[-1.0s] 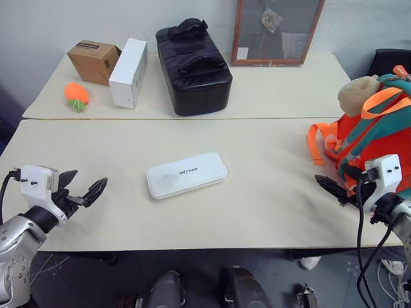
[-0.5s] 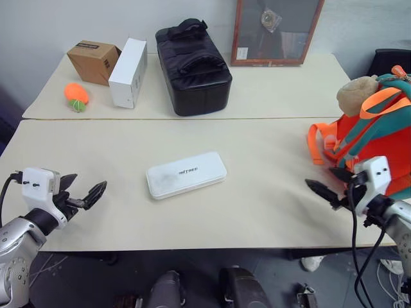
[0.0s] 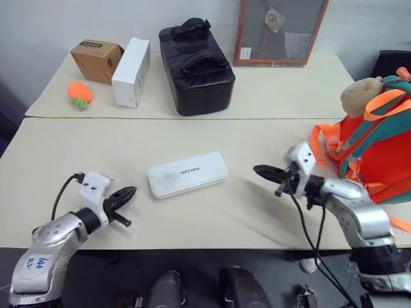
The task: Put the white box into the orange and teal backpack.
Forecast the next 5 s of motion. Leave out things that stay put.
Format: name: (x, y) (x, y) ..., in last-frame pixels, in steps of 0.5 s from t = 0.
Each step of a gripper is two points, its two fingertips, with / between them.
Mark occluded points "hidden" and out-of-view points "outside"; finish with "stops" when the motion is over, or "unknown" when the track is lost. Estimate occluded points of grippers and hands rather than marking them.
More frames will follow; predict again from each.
white flat box: (187, 175) (192, 173) (191, 173) (194, 172) (196, 172) (201, 166) (206, 151) (211, 132) (216, 114) (202, 136) (158, 110)
orange and teal backpack: (381, 141) (381, 141) (381, 141) (381, 141) (381, 141) (381, 141) (381, 141) (381, 141) (381, 141) (380, 136) (365, 130)
beige plush zipper charm: (358, 96) (358, 96) (358, 96) (358, 96) (358, 96) (358, 96) (358, 96) (358, 96) (358, 96) (361, 90) (329, 102)
left gripper: (137, 189)/(135, 187) (155, 184)/(153, 182) (152, 176)/(150, 174) (158, 171)/(154, 172) (173, 162)/(165, 169) (196, 162)/(189, 167) (197, 150)/(191, 155) (197, 135)/(192, 140) (196, 120)/(194, 125) (192, 138)/(189, 142) (153, 113)/(152, 117)
right gripper: (253, 169)/(255, 167) (228, 167)/(230, 164) (232, 184)/(234, 181) (234, 179)/(236, 176) (234, 173)/(236, 171) (237, 175)/(239, 172) (268, 168)/(278, 165) (305, 159)/(327, 156) (343, 151)/(375, 147) (327, 119)/(353, 116) (303, 131)/(321, 124)

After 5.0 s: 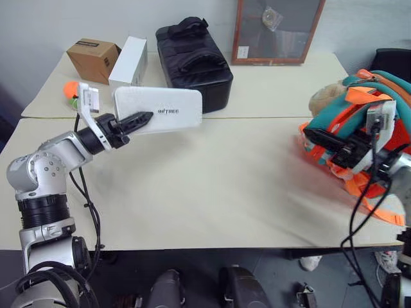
white flat box: (158, 110) (168, 78) (181, 91) (206, 113) (234, 141) hidden hidden hidden hidden hidden hidden
orange and teal backpack: (365, 130) (301, 144) (298, 156) (300, 155) (302, 150) (297, 150) (288, 149) (288, 148) (288, 148) (283, 152) (281, 156)
beige plush zipper charm: (329, 102) (266, 139) (262, 152) (265, 153) (266, 149) (257, 142) (246, 145) (246, 142) (245, 140) (208, 117) (188, 137)
left gripper: (153, 113)/(152, 117) (160, 82)/(158, 87) (167, 100)/(165, 104) (193, 122)/(190, 123) (227, 148)/(224, 144) (262, 151)/(259, 142) (222, 150)/(216, 125) (234, 147)/(229, 128) (247, 144)/(241, 130) (207, 119)/(202, 106) (183, 139)/(178, 126)
right gripper: (303, 131)/(321, 124) (302, 173)/(310, 157) (291, 195)/(299, 178) (290, 192)/(298, 176) (291, 185)/(299, 169) (279, 186)/(288, 170) (271, 185)/(280, 169) (265, 182)/(275, 166) (260, 178)/(270, 163) (280, 186)/(290, 170) (289, 197)/(300, 180)

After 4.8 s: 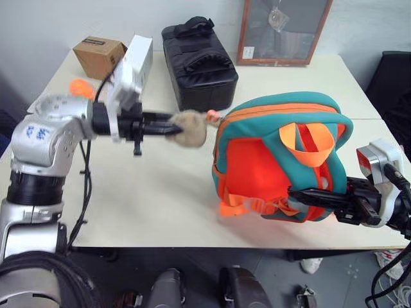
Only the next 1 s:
beige plush zipper charm: (187, 128) (189, 150) (190, 172)
left gripper: (184, 130)/(180, 118) (181, 154)/(176, 138) (178, 177)/(173, 158)
right gripper: (287, 192)/(298, 176) (292, 205)/(302, 186) (296, 218)/(306, 196)

